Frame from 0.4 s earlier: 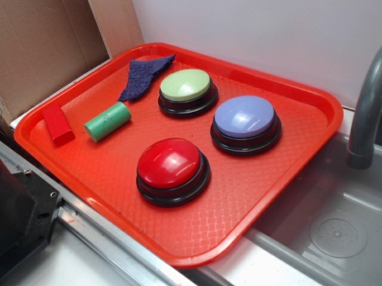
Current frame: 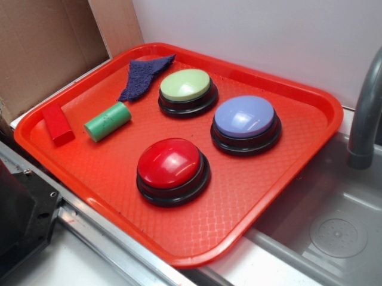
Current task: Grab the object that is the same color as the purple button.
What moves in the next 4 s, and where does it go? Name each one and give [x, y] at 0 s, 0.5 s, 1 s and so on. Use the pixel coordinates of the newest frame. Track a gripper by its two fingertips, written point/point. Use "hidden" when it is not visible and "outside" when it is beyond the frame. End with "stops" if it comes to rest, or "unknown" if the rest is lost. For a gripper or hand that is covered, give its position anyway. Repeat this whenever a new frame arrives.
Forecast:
dark purple cloth: [143, 75] [143, 75] [143, 75] [143, 75] [143, 75] [143, 75] [143, 76] [134, 54] [133, 33]
robot's right gripper: outside [37, 17]/[81, 18] [83, 49]/[128, 41] [108, 68]/[147, 55] [126, 81]/[161, 67] [131, 87]/[164, 73] [137, 87]/[157, 80] [129, 55]/[146, 52] [114, 41]/[133, 42]

